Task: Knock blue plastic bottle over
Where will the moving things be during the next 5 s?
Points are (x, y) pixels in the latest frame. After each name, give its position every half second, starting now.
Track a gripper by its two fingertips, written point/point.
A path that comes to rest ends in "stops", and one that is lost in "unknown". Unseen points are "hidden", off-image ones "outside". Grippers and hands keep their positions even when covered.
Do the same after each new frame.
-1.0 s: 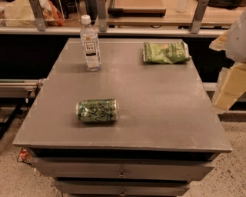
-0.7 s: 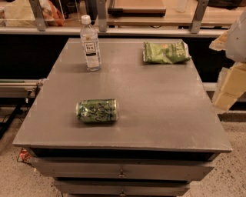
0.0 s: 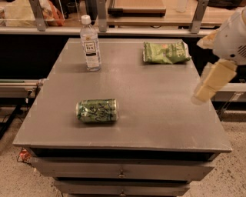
clear plastic bottle with white cap: (91, 45) (91, 45) (91, 45) (91, 45) (91, 45) (91, 45) (91, 45) (94, 43) (105, 36) (119, 37) (126, 45)
robot gripper with yellow fingers: (195, 102)/(196, 92) (157, 86)/(160, 77) (137, 78)/(140, 69) (122, 72)/(126, 63) (101, 64)/(106, 55) (91, 62)/(97, 53) (84, 58)/(90, 48) (84, 51)/(88, 42) (95, 44)/(98, 38) (111, 47)/(113, 41) (121, 56)/(122, 49)

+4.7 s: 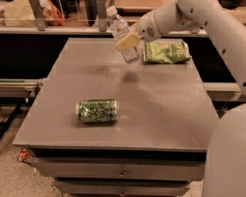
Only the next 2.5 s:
clear plastic bottle with white cap: (124, 37) (128, 49) (125, 57) (118, 63) (111, 70) (112, 74)
robot gripper with yellow fingers: (116, 48)/(118, 42) (123, 60)/(124, 53) (123, 70)/(124, 60) (119, 78)/(120, 64) (116, 87)/(117, 68) (128, 82)/(128, 71)

